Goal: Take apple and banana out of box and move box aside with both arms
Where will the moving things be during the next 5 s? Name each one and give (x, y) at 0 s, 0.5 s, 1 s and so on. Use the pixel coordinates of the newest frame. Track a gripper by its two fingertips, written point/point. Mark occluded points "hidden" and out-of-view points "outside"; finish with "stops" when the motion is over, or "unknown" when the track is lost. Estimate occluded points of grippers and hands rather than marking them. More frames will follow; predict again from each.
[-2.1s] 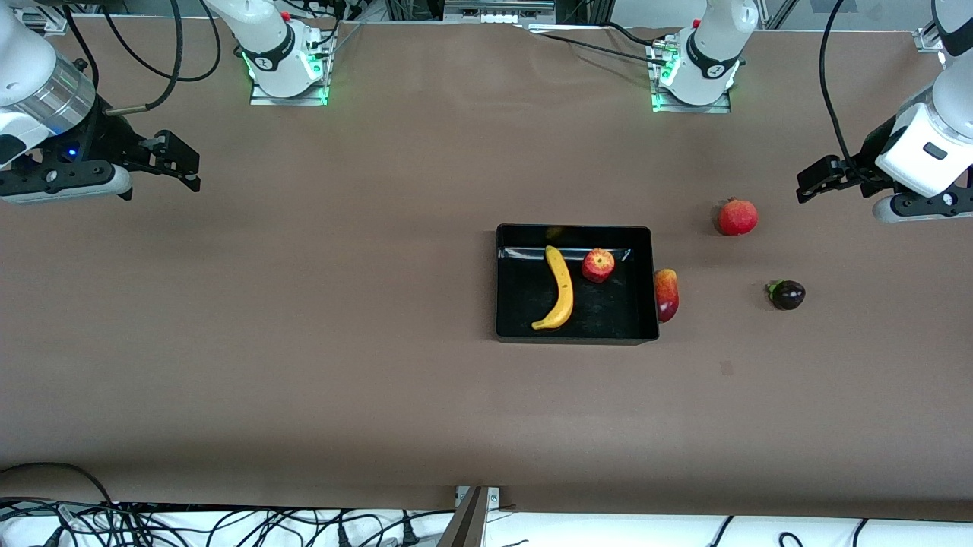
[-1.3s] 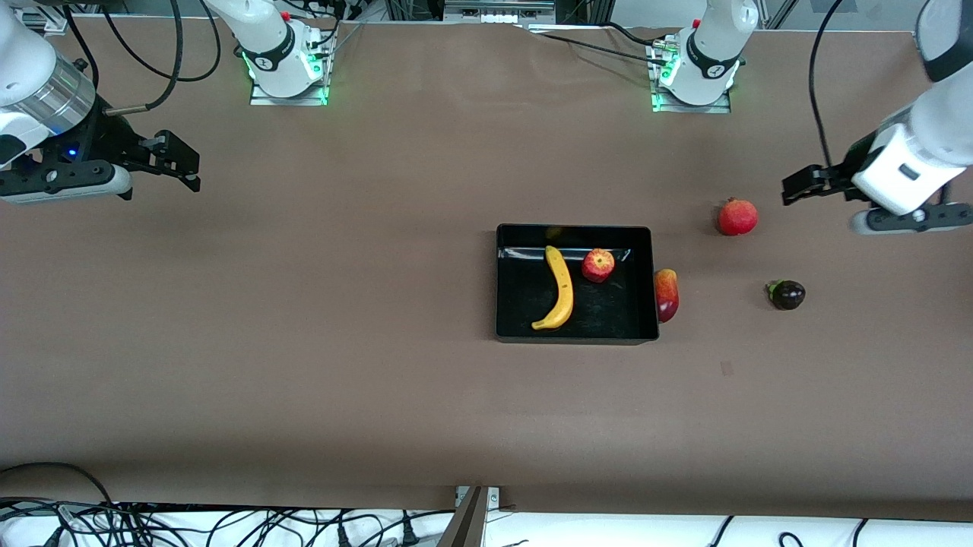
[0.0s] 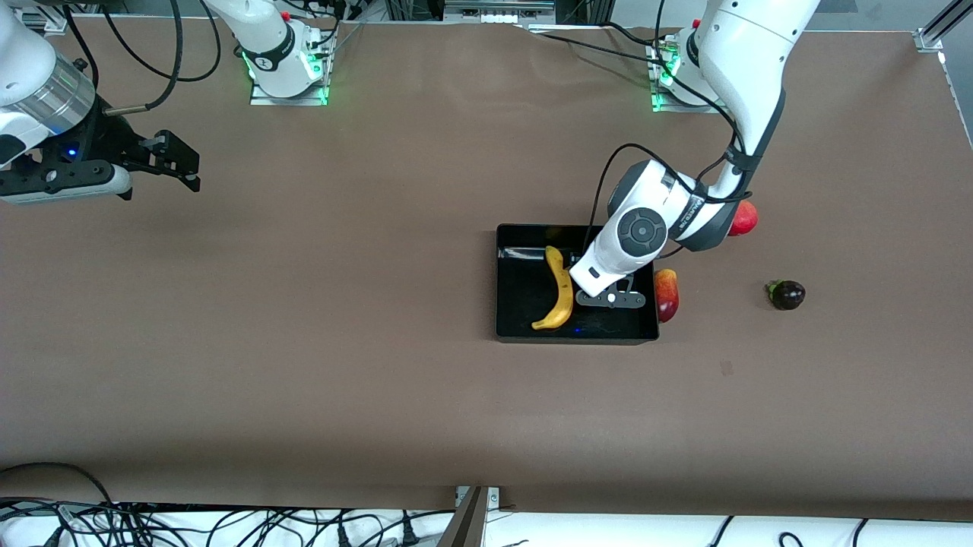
robot's left gripper: (575, 268)/(615, 270) (578, 266)/(613, 267) (585, 268)/(615, 269) (659, 249)/(694, 249) (672, 242)/(703, 244) (674, 239)/(703, 241) (677, 253)/(721, 256) (600, 267)/(644, 267) (545, 284)/(585, 283) (536, 287)/(568, 287) (553, 289)/(567, 288)

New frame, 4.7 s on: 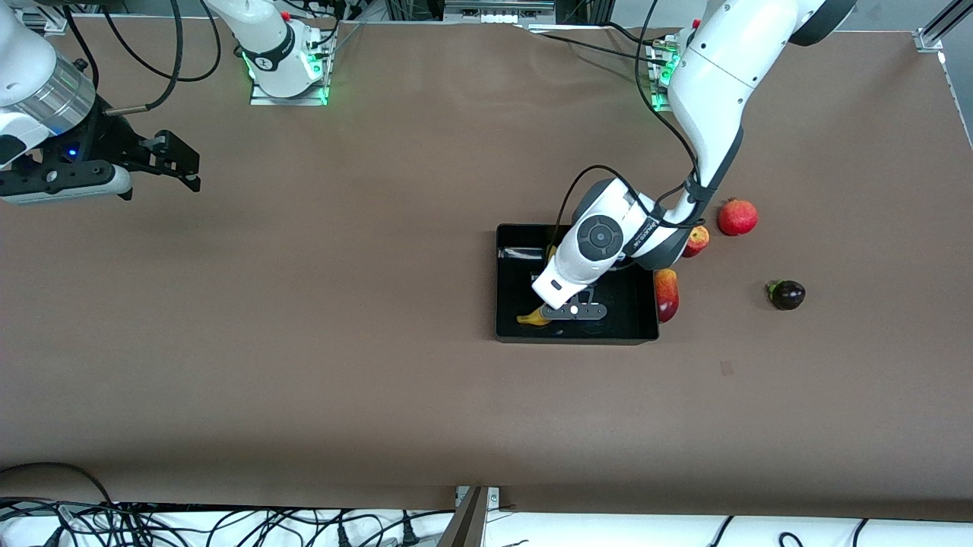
yellow banana: (550, 287) (568, 284) (702, 306) (740, 313) (728, 313) stops
black plastic box: (576, 284) (576, 284) (576, 284) (576, 284) (576, 284) (576, 284) (576, 284) (576, 284) (575, 284) (570, 284) (489, 299)
robot's left gripper: (542, 288)/(565, 288) (566, 285)/(581, 285) (703, 306)/(720, 306) (746, 310)/(761, 309) (725, 315)/(750, 316) (761, 307)/(814, 309) (786, 260)/(846, 262) (796, 237)/(854, 239) (801, 216)/(859, 215) stops
robot's right gripper: (131, 196)/(194, 188) (131, 196)/(194, 188) (131, 196)/(194, 188) (146, 197)/(209, 187) (223, 216)/(280, 200) (282, 222)/(331, 205) (411, 234)/(457, 226) (473, 251)/(515, 246) (476, 265)/(511, 262) (489, 271)/(492, 271) (425, 287)/(428, 286)

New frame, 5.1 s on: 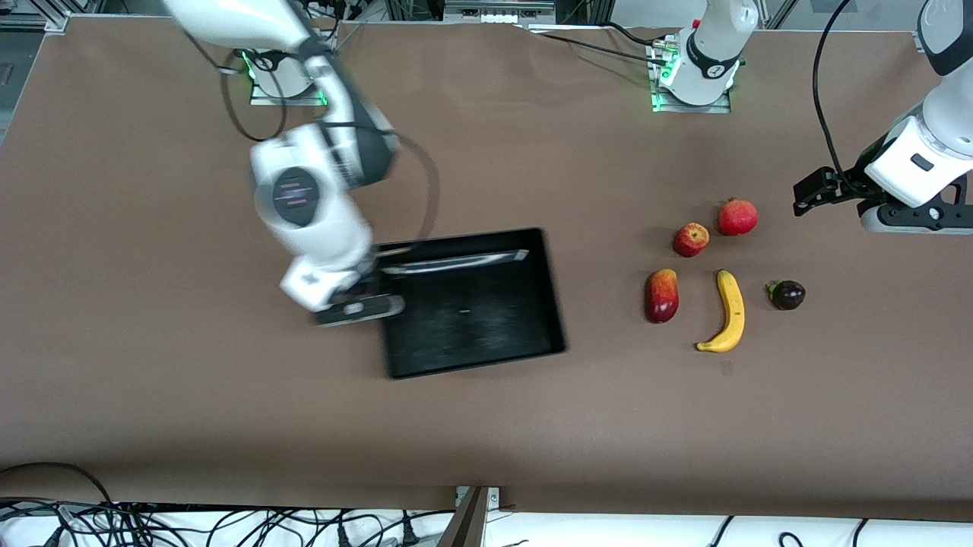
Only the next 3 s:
black plastic box: (470, 302) (359, 312) (284, 317) (277, 313) stops
robot's right gripper: (387, 294)/(390, 293) (232, 317)/(235, 317) (211, 312)/(213, 312) (204, 299)/(207, 299) (174, 302)/(201, 299) (128, 282)/(175, 272) (116, 209)/(171, 201)

